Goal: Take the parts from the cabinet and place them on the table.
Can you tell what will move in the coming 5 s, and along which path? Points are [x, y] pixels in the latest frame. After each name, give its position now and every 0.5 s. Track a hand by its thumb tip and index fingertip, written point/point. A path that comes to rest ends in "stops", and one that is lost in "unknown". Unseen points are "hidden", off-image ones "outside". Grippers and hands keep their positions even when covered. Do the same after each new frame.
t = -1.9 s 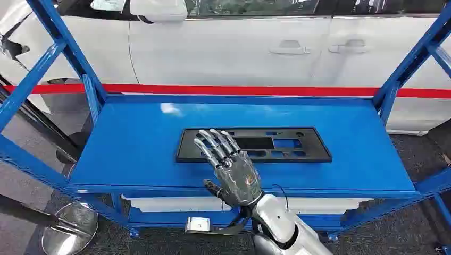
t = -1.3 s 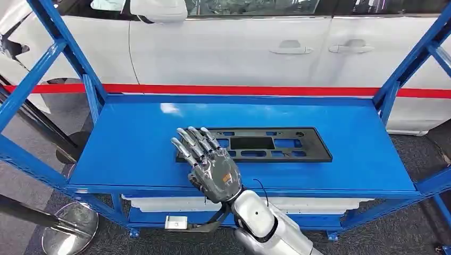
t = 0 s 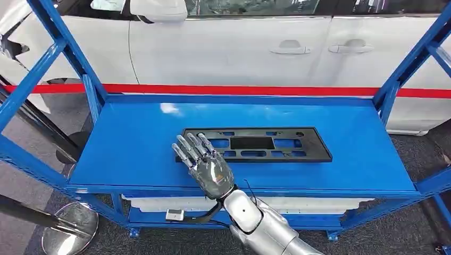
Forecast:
right robot hand: [195, 175]/[173, 145] [199, 165]/[180, 134] [202, 166]/[183, 137] [203, 168]/[183, 140] [209, 165]/[191, 138] [216, 165]/[200, 138] [221, 164]/[205, 136] [231, 158]/[217, 131] [237, 157]/[224, 130] [242, 158]/[229, 130] [243, 158]/[230, 130]

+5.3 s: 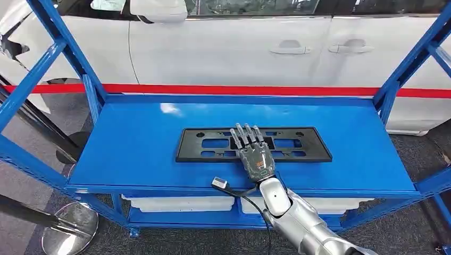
black license plate holder: [254, 144] [254, 144] [256, 149] [257, 149] [252, 147] [247, 136] [242, 125] [245, 123] [248, 126] stops
right robot hand: [244, 158]/[231, 130] [245, 158]/[233, 130] [253, 163]/[249, 151] [255, 163]/[250, 150] [255, 162]/[249, 148] [261, 159]/[253, 141] [266, 156]/[256, 134] [268, 152]/[258, 130] [267, 152]/[254, 131] stops

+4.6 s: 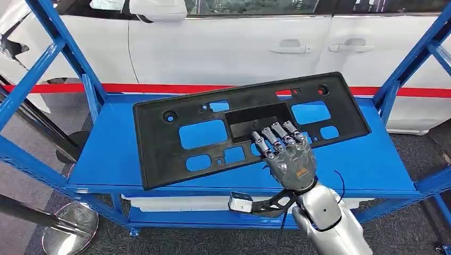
black license plate holder: [248, 127] [248, 128] [247, 128] [245, 129] [244, 130] [244, 131] [239, 135] [230, 141] [225, 145] [227, 143] [229, 142]
right robot hand: [266, 154]/[253, 132] [266, 154]/[253, 132] [265, 154]/[253, 133] [264, 155]/[252, 133] [264, 155]/[251, 134] [263, 157]/[250, 135] [260, 160]/[247, 138] [254, 165]/[241, 143] [251, 168]/[237, 147] [253, 167]/[239, 145] [254, 166]/[241, 143]

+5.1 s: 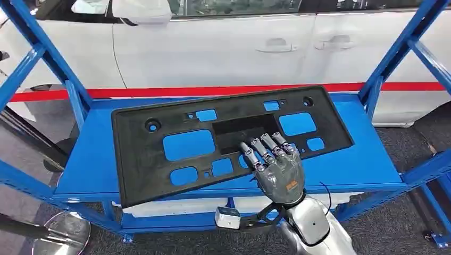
black license plate holder: [228, 142] [228, 142] [226, 141] [226, 141] [225, 142] [225, 143] [224, 144] [223, 146] [221, 148] [223, 146] [225, 145]

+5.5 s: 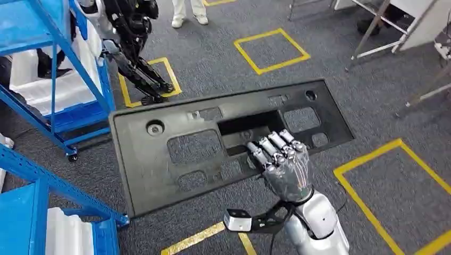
black license plate holder: [228, 143] [232, 141] [235, 134] [228, 137] [223, 143] stops
robot's right hand: [268, 156] [272, 156] [275, 147] [269, 152] [270, 153] [269, 152] stops

